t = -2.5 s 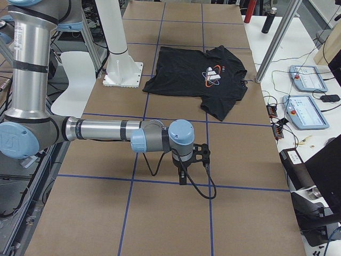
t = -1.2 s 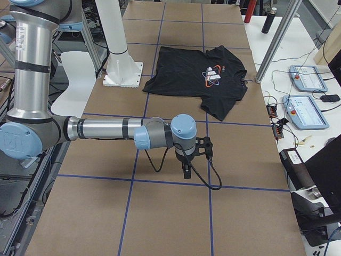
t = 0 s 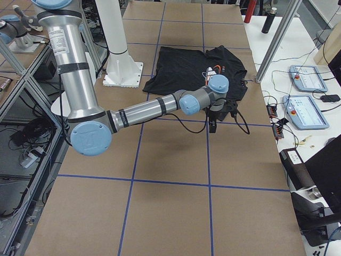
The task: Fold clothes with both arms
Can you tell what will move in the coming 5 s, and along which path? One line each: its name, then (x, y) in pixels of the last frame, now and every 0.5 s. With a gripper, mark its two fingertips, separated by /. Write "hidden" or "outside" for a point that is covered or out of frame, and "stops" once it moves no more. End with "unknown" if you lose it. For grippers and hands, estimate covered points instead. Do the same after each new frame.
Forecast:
robot's right gripper: (211, 117)/(211, 131) (218, 112)/(219, 126) (219, 109)/(219, 120) (221, 110)/(220, 120) (222, 112)/(222, 120) (221, 115)/(221, 122) (221, 116)/(221, 122) (221, 119)/(221, 120) (225, 114)/(225, 114) (228, 98)/(228, 98) (229, 88)/(229, 88)

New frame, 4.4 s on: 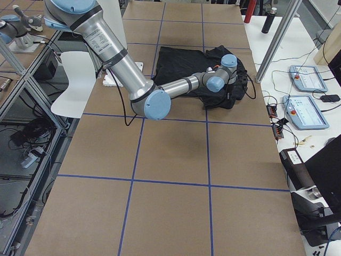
robot's left gripper: outside/(207, 1) outside/(207, 1) outside/(207, 2) outside/(207, 2) outside/(207, 2) outside/(207, 2) outside/(209, 4) (218, 13)/(215, 17) (223, 25)/(222, 29) (220, 38)/(222, 42) (222, 39)/(223, 44)
robot's right gripper: (228, 100)/(228, 100) (229, 89)/(229, 89) (229, 83)/(229, 83) (228, 80)/(228, 81) (226, 80)/(226, 80) (227, 76)/(226, 81) (231, 69)/(229, 78) (226, 75)/(226, 84) (219, 94)/(221, 106) (214, 109)/(218, 122) (214, 110)/(218, 123)

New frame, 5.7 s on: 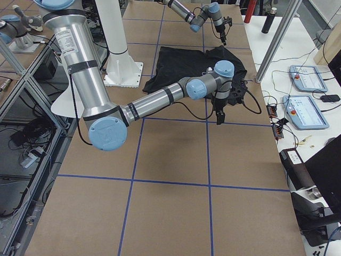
robot's left gripper: (225, 40)/(225, 45) (224, 42)/(224, 47) (223, 43)/(223, 47) (223, 44)/(223, 47) (223, 44)/(222, 48) (222, 46)/(222, 49) (222, 47)/(222, 47) (223, 47)/(223, 47) (222, 56)/(222, 56) (222, 64)/(222, 64) (222, 65)/(223, 65)

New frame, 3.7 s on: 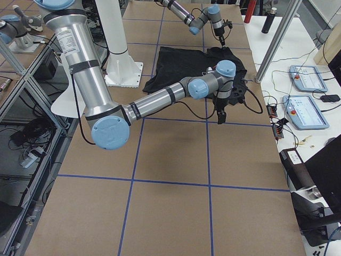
robot's left gripper: (224, 50)/(224, 50) (222, 61)/(222, 61) (222, 65)/(222, 65) (221, 63)/(223, 65) (213, 56)/(214, 59) (201, 45)/(200, 48) (191, 36)/(190, 39) (184, 37)/(182, 40) (172, 42)/(171, 45) (165, 45)/(164, 48) (164, 46)/(163, 48)
robot's right gripper: (216, 110)/(219, 123) (216, 110)/(220, 123) (216, 110)/(220, 123) (216, 110)/(220, 123) (214, 104)/(216, 117) (197, 90)/(196, 103) (180, 80)/(177, 92) (161, 79)/(157, 89) (153, 79)/(149, 89) stops

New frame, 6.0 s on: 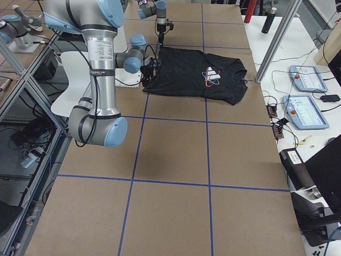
robot's right gripper: (152, 79)/(149, 89) (152, 79)/(149, 89) (152, 79)/(149, 89) (151, 80)/(148, 90) (148, 84)/(144, 93) (148, 83)/(144, 92) (147, 86)/(144, 93) (147, 88)/(145, 93) stops

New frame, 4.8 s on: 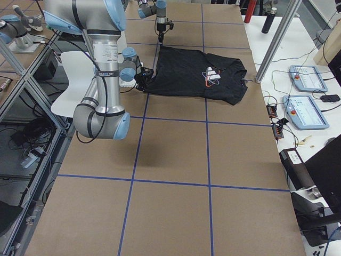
black t-shirt: (197, 76) (197, 76) (197, 76) (193, 75) (186, 73) (178, 71) (173, 70) (179, 71) (185, 72) (188, 73) (190, 74)
robot's left gripper: (161, 47)/(161, 47) (161, 47)/(161, 47) (161, 47)/(161, 47) (160, 46)/(160, 46) (150, 36)/(150, 36) (139, 25)/(139, 25) (144, 28)/(144, 28) (166, 32)/(166, 32) (181, 31)/(181, 31) (191, 33)/(191, 33) (199, 38)/(199, 38)
robot's right gripper: (147, 89)/(145, 92) (146, 88)/(145, 91) (147, 89)/(146, 90) (146, 88)/(146, 88) (138, 85)/(138, 85) (124, 76)/(124, 77) (136, 75)/(136, 75) (157, 80)/(157, 81) (169, 80)/(169, 80) (179, 80)/(179, 80) (190, 83)/(190, 84)

